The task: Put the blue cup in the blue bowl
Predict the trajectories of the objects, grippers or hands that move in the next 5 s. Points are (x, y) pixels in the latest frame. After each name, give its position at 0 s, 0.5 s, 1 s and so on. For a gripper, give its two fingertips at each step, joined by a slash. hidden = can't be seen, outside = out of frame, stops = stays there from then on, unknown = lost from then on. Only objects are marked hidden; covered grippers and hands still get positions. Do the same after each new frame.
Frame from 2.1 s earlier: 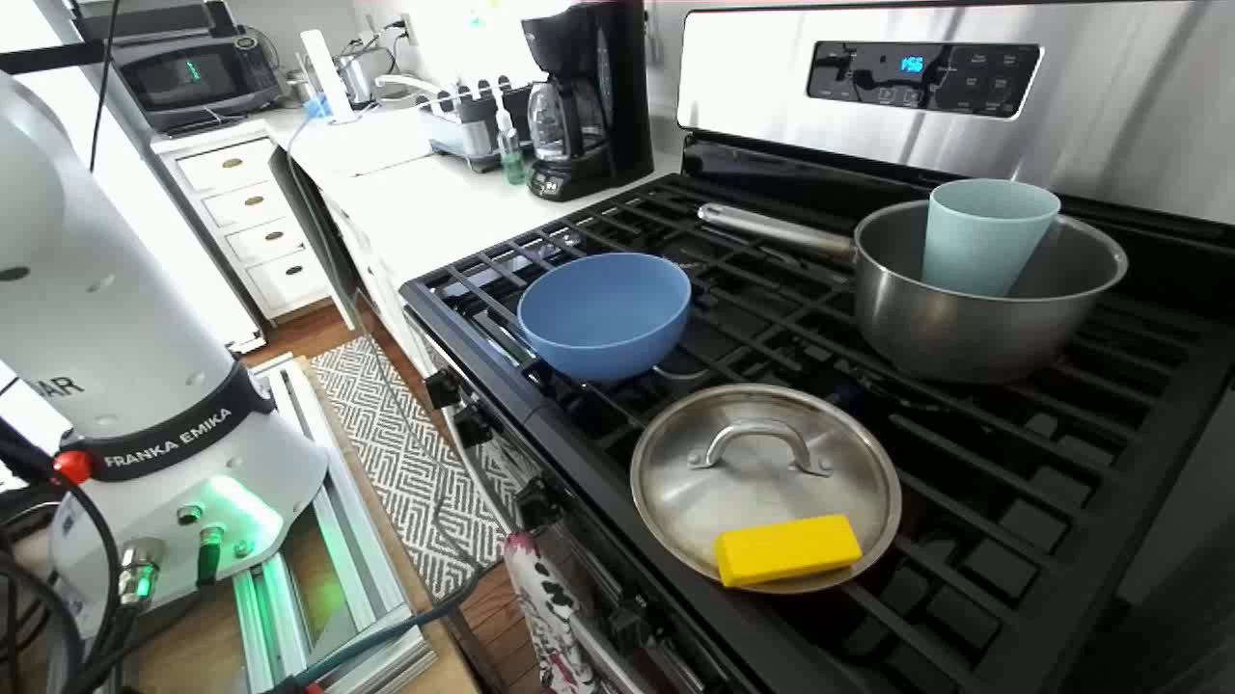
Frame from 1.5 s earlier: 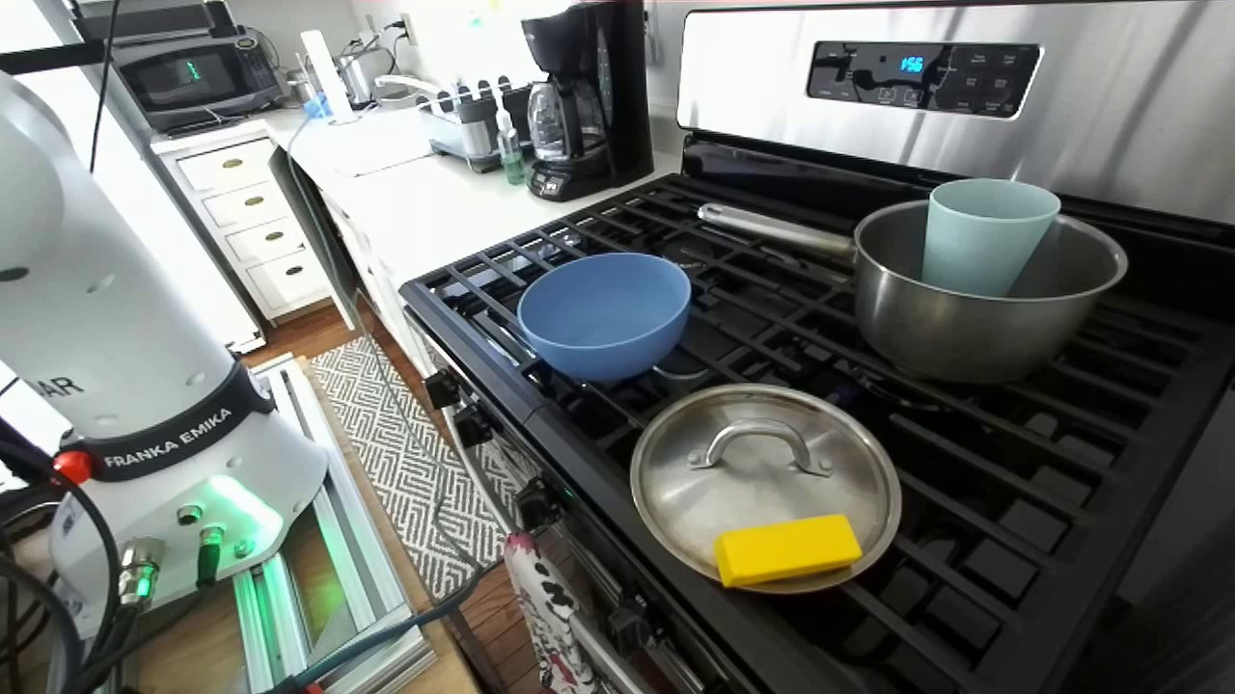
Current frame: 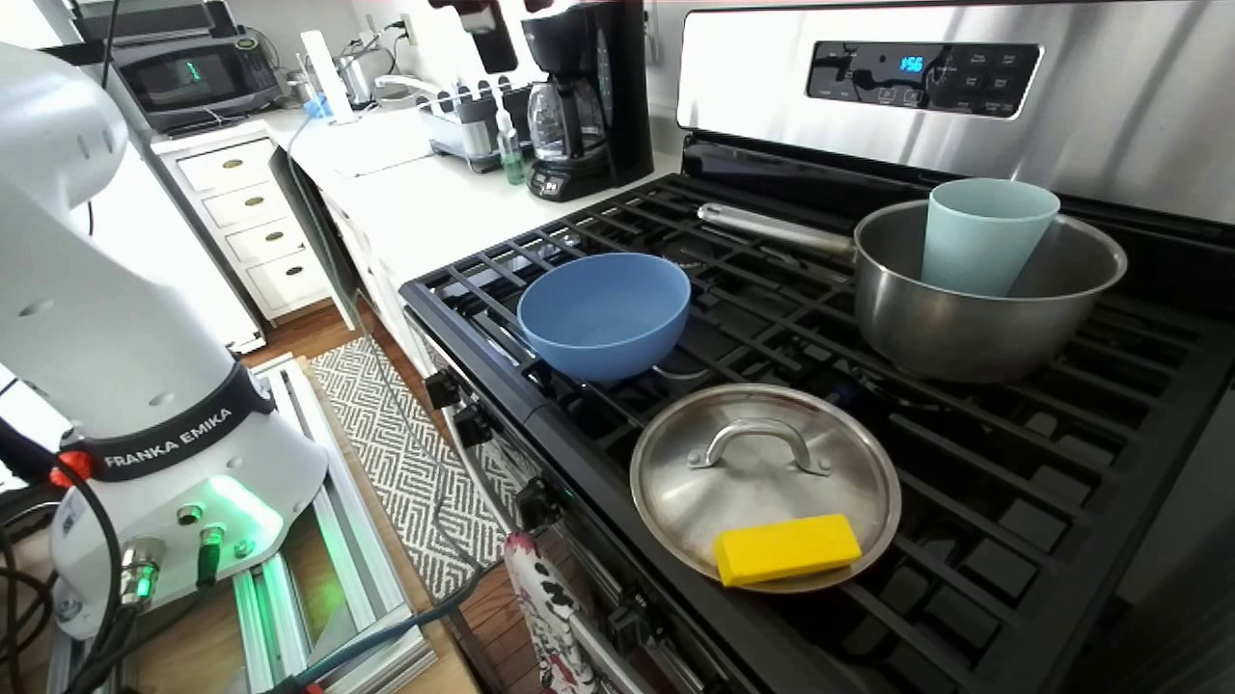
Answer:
light blue cup: (980, 260) (980, 260) (980, 260) (980, 260) (980, 260) (980, 260) (981, 260) (982, 258) (978, 245) (945, 180) (843, 133)
gripper: (505, 72)/(543, 17) (508, 81)/(550, 23) (705, 53)/outside (886, 96)/(969, 33) (913, 112)/(996, 55) (922, 193)/(1009, 147) (903, 227)/(979, 198) (924, 238)/(964, 225) (938, 229)/(942, 228) (914, 163)/(918, 161) (799, 96)/(803, 93)

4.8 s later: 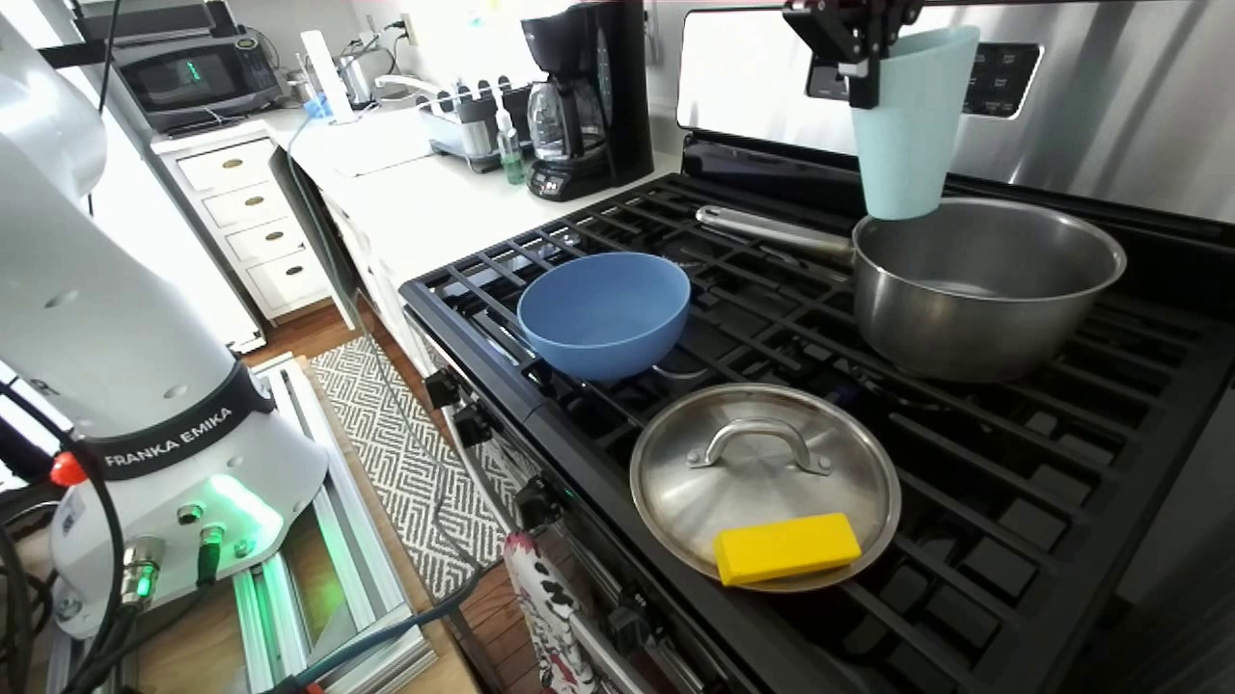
light blue cup: (909, 121) (745, 149) (627, 181) (603, 213) (614, 234) (605, 262) (614, 278) (616, 280) (613, 280) stops
gripper: (864, 106)/(868, 104) (699, 120)/(703, 118) (571, 170)/(575, 168) (562, 200)/(565, 198) (580, 224)/(583, 222) (571, 248)/(574, 246) (584, 271)/(587, 269) (586, 272)/(589, 270) (579, 274)/(582, 272) stops

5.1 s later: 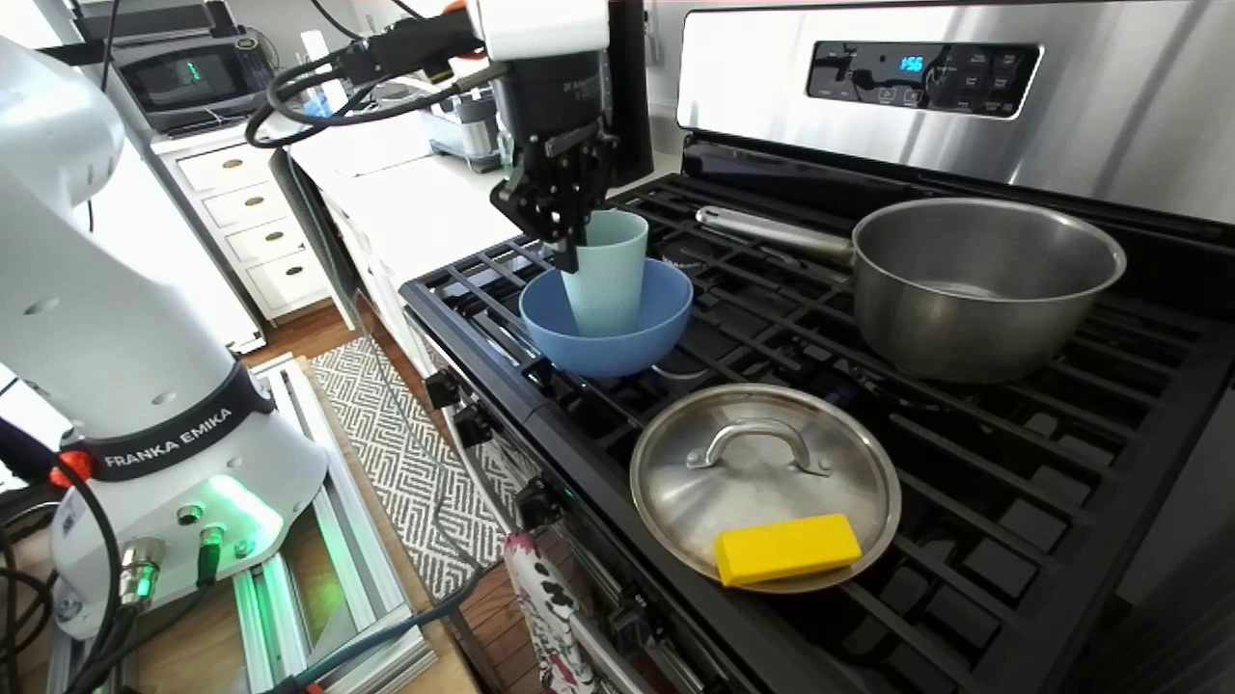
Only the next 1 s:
gripper: (570, 270)/(577, 265) (552, 281)/(592, 251) (523, 256)/(583, 208)

